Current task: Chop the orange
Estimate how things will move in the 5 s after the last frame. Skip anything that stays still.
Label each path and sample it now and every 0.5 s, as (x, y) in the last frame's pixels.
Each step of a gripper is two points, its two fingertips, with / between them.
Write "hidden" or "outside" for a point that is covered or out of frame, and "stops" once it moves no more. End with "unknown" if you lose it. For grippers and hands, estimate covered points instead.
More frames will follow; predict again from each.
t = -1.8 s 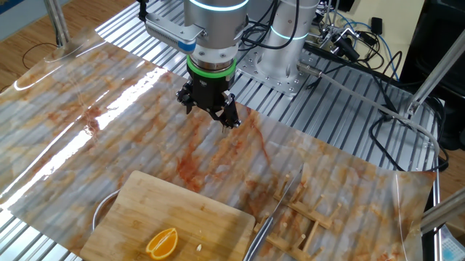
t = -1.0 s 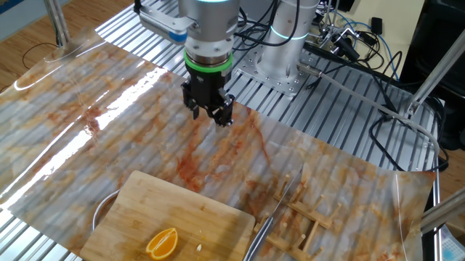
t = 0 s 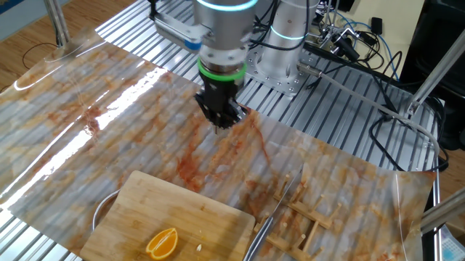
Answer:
black two-finger gripper: (215, 133)/(217, 134) (233, 144)/(235, 145) (247, 152)/(249, 153) (257, 162)/(259, 164) (256, 165)/(259, 167) (256, 167)/(258, 169) (256, 167)/(258, 168) (256, 167)/(259, 168) (260, 169)/(262, 170) (265, 175)/(269, 177) (273, 186)/(281, 190)

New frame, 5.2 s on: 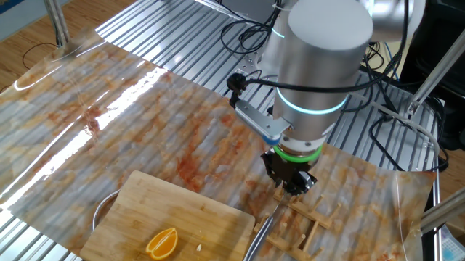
black two-finger gripper: (277, 190)/(286, 196) (276, 195)/(288, 202) (273, 197)/(288, 210) (271, 203)/(286, 215) (270, 205)/(285, 216) (270, 209)/(282, 218) (273, 213)/(277, 217) (274, 215)/(277, 216) (277, 214)/(279, 216) (280, 213)/(282, 215) (282, 208)/(284, 209)

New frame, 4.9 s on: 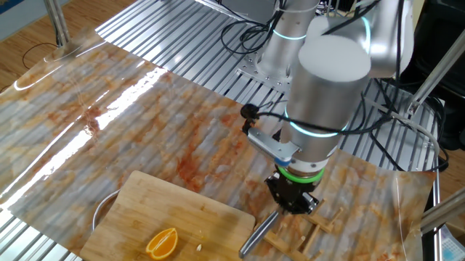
steel kitchen knife: (281, 209) (281, 196) (281, 183) (266, 180) (234, 183) (207, 185) (199, 188) (196, 189) (196, 189) (197, 188) (176, 219)
black two-finger gripper: (282, 210)/(284, 212) (282, 197)/(284, 199) (282, 184)/(284, 186) (268, 181)/(270, 182) (237, 183)/(239, 184) (212, 186)/(214, 187) (205, 191)/(207, 192) (203, 193)/(205, 194) (203, 193)/(205, 194) (203, 193)/(206, 194) (183, 221)/(186, 223)

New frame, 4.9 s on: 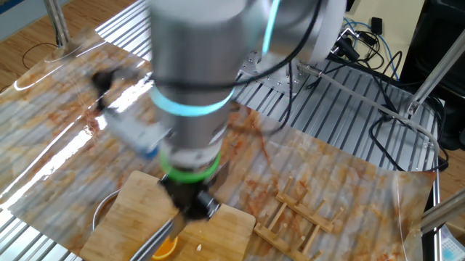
steel kitchen knife: (178, 217) (167, 225) (155, 233) (147, 237) stops
black two-finger gripper: (186, 220)/(188, 221) (173, 227)/(175, 229) (160, 235)/(162, 237) (152, 239)/(154, 241) (150, 239)/(153, 241) (150, 239)/(153, 241) (151, 241)/(153, 244) stops

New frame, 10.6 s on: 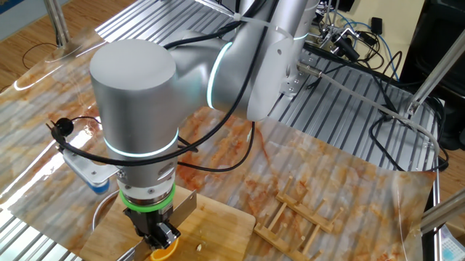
steel kitchen knife: (147, 241) (146, 244) (146, 244) (146, 244) (148, 243) (149, 242) (150, 242) (150, 241) (152, 244) (155, 246) (156, 248)
orange wedge: (163, 246) (163, 246) (163, 246) (164, 246) (165, 246) (165, 246) (165, 246) (166, 246) (168, 248) (171, 250) (173, 252)
black two-finger gripper: (152, 244)/(154, 246) (151, 246)/(153, 248) (152, 246)/(154, 248) (152, 246)/(154, 249) (153, 246)/(155, 248) (154, 245)/(156, 247) (155, 244)/(157, 246) (156, 243)/(158, 245) (158, 246)/(160, 248) (160, 249)/(163, 251) (162, 252)/(164, 254)

